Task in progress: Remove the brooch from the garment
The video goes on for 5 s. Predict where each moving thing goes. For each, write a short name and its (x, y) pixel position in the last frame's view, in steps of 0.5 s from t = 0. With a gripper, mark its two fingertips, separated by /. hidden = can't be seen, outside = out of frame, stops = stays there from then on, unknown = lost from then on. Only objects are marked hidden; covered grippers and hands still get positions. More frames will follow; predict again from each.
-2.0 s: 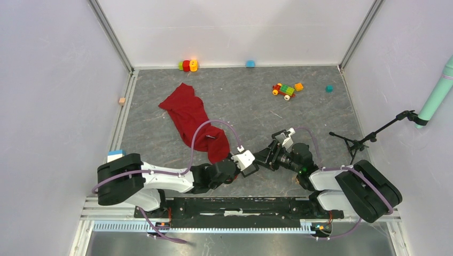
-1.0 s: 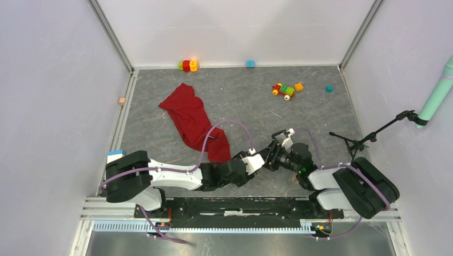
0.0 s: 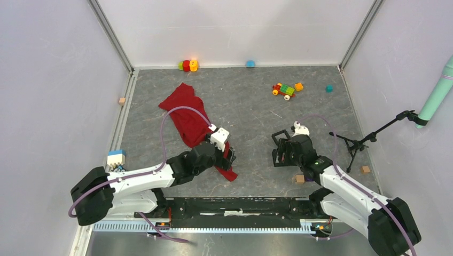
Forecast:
black-framed clear hinged box: (281, 138) hidden hidden hidden hidden (281, 138) (282, 139) (282, 139) (281, 139) (275, 139) (253, 140)
robot's left gripper: (221, 146)/(235, 155) (209, 138)/(221, 142) (201, 137)/(209, 137) (204, 141)/(209, 138) (207, 141)/(211, 139) (205, 143)/(216, 139) (209, 148)/(220, 148) (211, 146)/(221, 148) (211, 146)/(221, 148) (211, 146)/(221, 148) (220, 142)/(228, 142)
robot's right gripper: (275, 155)/(290, 156) (277, 148)/(296, 148) (246, 146)/(257, 142) (222, 135)/(231, 130) (219, 136)/(226, 131) (260, 124)/(278, 119) (275, 134)/(292, 130) (272, 139)/(288, 135) (273, 140)/(287, 135) (268, 138)/(280, 135) (253, 137)/(261, 136)

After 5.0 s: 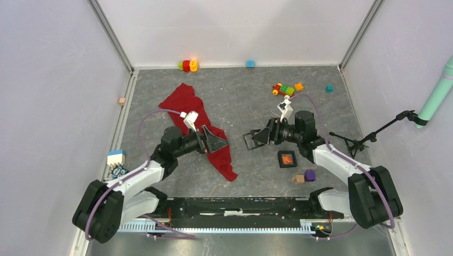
round white brooch: hidden hidden hidden hidden hidden hidden hidden hidden (210, 136) (210, 136) (211, 147)
black-framed clear hinged box: (253, 140) (247, 143) (242, 145) (243, 146) (250, 147) (259, 145) (269, 144) stops
robot's left gripper: (219, 142)/(228, 142) (233, 141)/(239, 140) (237, 140)/(237, 140) (234, 143)/(234, 143) (234, 143)/(235, 143) (229, 143)/(237, 142) (220, 141)/(231, 141) (208, 140)/(223, 139) (201, 139)/(210, 135) (203, 139)/(208, 135) (201, 147)/(205, 143)
robot's right gripper: (253, 137)/(261, 136) (247, 140)/(252, 138) (245, 144)/(252, 141) (254, 140)/(266, 137) (256, 141)/(261, 139) (265, 135)/(265, 135) (275, 134)/(277, 133) (270, 130)/(284, 124) (234, 140)/(241, 132) (218, 132)/(223, 127) (221, 145)/(221, 145)

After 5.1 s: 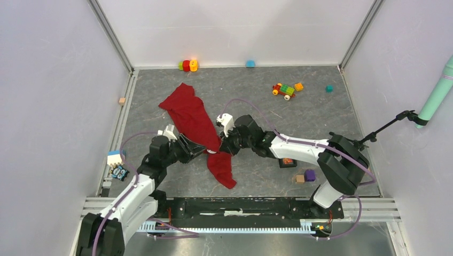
robot's left gripper: (202, 151)/(205, 147) (205, 155)/(207, 153) (206, 152)/(206, 152) (206, 149)/(206, 149) (208, 158)/(211, 154) (212, 151)/(213, 148) stops
robot's right gripper: (220, 148)/(220, 148) (217, 151)/(217, 151) (222, 149)/(222, 149) (226, 154)/(232, 149) (217, 151)/(225, 144) (222, 149)/(223, 148) (223, 152)/(223, 152) (219, 155)/(226, 151) (219, 149)/(224, 149) (219, 150)/(222, 150) (217, 151)/(220, 151)

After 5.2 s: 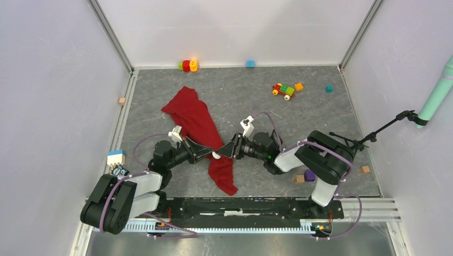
robot's right gripper: (217, 151)/(219, 151) (216, 151)/(218, 151) (217, 153)/(219, 153) (215, 154)/(219, 154) (215, 152)/(217, 152) (215, 152)/(216, 152) (218, 155)/(223, 153) (225, 156)/(225, 156) (226, 155)/(226, 155) (223, 149)/(223, 149) (221, 146)/(221, 146)

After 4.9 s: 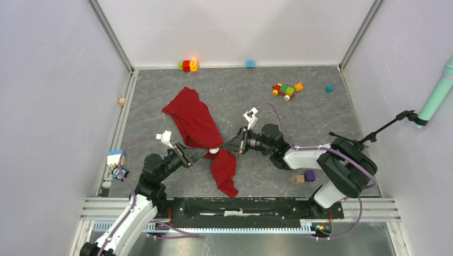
red garment: (202, 134) (202, 134) (202, 134) (202, 133) (202, 132) (202, 132) (202, 132) (206, 129) (209, 129) stops
round white brooch: (214, 150) (214, 151) (214, 149) (214, 142) (214, 139) (214, 139) (216, 138) (212, 153) (221, 152) (231, 145) (234, 141)
robot's left gripper: (205, 150)/(207, 149) (210, 156)/(212, 154) (214, 155)/(215, 154) (210, 152)/(213, 149) (213, 143)/(214, 140) (212, 141)/(212, 139) (213, 139)/(213, 139) (211, 154)/(211, 154) (217, 153)/(217, 153) (228, 145)/(228, 145) (230, 141)/(230, 141)
robot's right gripper: (221, 146)/(221, 146) (221, 147)/(221, 147) (222, 147)/(222, 147) (221, 138)/(221, 138) (220, 134)/(220, 134) (221, 135)/(221, 135) (223, 139)/(223, 139) (227, 126)/(227, 126) (244, 137)/(254, 132) (241, 143)/(245, 136) (240, 141)/(240, 136)

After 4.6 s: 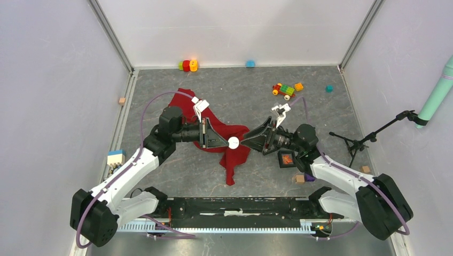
robot's right gripper: (241, 141)/(243, 136) (239, 142)/(239, 138) (238, 142)/(238, 138) (236, 139)/(236, 137) stops

